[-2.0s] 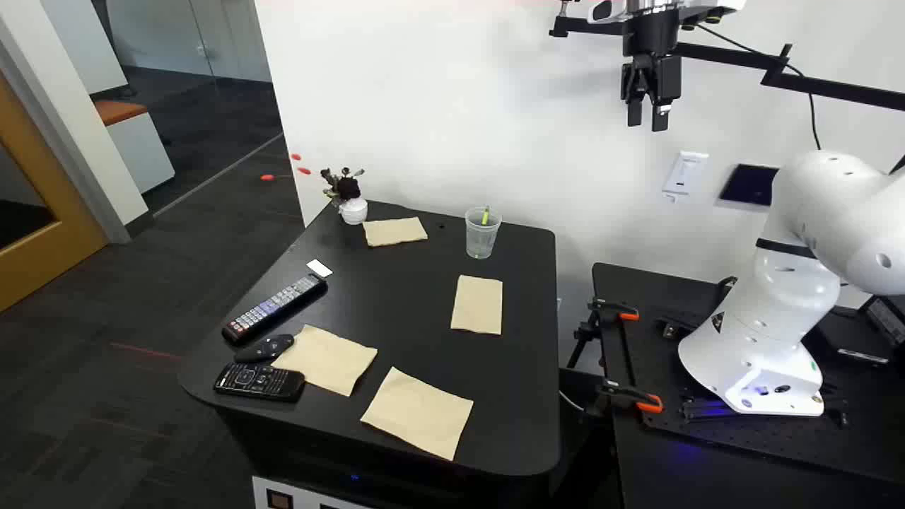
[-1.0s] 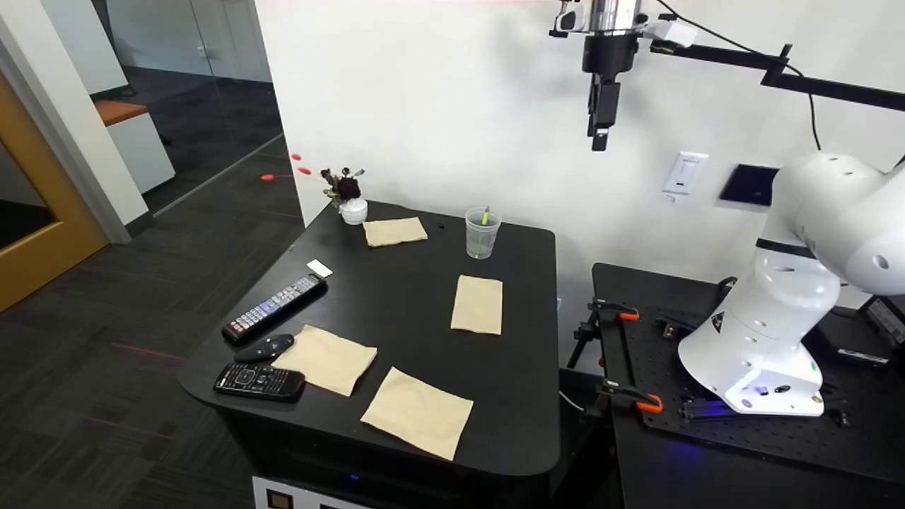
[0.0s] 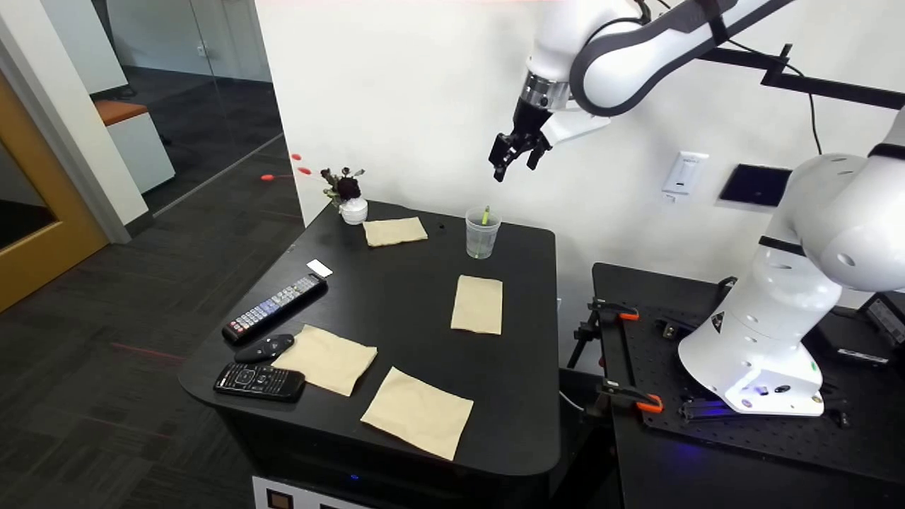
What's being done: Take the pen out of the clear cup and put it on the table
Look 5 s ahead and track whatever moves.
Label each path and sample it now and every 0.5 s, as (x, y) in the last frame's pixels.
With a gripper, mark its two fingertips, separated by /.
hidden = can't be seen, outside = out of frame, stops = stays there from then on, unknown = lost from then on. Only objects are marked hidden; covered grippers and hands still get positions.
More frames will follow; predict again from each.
gripper: (528, 167)/(499, 178) (529, 176)/(495, 185) (530, 179)/(493, 182) (524, 190)/(486, 186) (517, 196)/(481, 191) (517, 197)/(481, 192) (510, 206)/(478, 201) (491, 213)/(474, 209) (485, 212)/(473, 209) stops

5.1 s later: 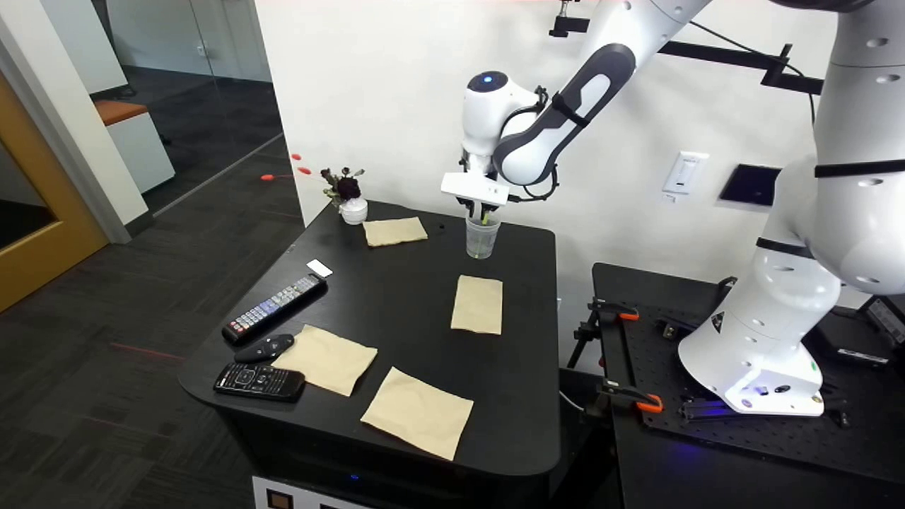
green pen: (484, 230) (484, 230) (482, 231) (481, 231) (479, 230) (474, 219) (468, 215) (458, 230) (448, 245) (445, 273) (450, 314)
gripper: (482, 216)/(472, 214) (485, 223)/(475, 220) (489, 223)/(478, 221) (487, 222)/(477, 220) (482, 221)/(478, 220) (480, 214)/(476, 214) (476, 186)/(471, 186) (474, 166)/(469, 165) (454, 198)/(449, 197) (442, 254)/(437, 255) (440, 299)/(435, 300)

